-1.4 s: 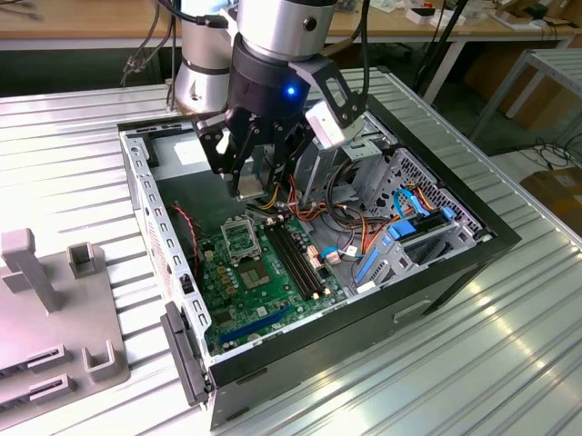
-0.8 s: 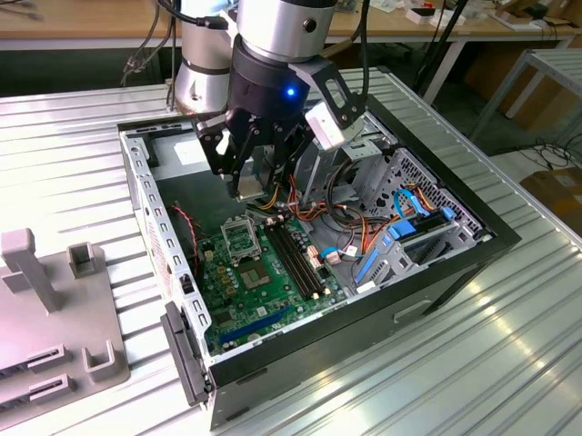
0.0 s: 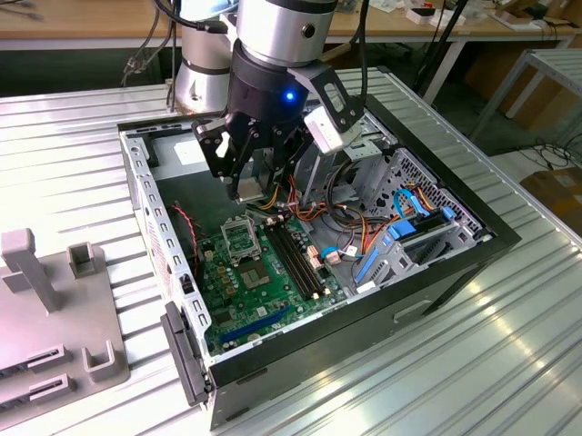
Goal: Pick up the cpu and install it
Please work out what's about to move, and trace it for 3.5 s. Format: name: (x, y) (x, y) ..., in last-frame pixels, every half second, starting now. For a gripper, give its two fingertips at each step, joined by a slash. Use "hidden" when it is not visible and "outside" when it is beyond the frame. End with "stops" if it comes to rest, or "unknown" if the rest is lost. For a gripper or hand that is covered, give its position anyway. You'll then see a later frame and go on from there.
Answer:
silver square CPU: (249, 190) (249, 190) (253, 193) (260, 197) (264, 201) (268, 205) (272, 209) (276, 214)
gripper: (261, 189)/(232, 194) (261, 189)/(232, 194) (262, 191)/(234, 196) (271, 196)/(243, 202) (282, 198)/(255, 204) (284, 201)/(258, 207) (286, 208)/(260, 214) (287, 212)/(261, 218)

